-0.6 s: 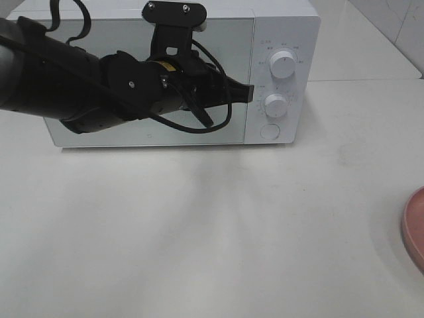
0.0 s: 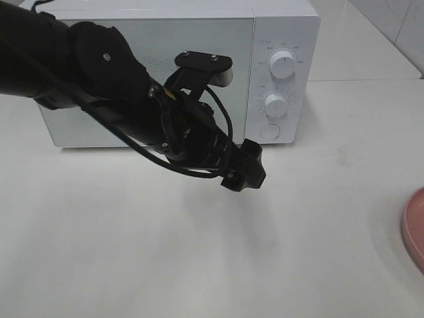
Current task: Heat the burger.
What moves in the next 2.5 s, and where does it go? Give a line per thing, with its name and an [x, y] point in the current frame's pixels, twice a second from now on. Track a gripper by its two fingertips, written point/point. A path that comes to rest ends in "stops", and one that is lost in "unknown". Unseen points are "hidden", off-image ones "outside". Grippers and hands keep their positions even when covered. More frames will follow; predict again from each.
black robot gripper: [256, 185]/[262, 178] [207, 189]/[214, 182] [114, 171]/[122, 164] outside outside outside

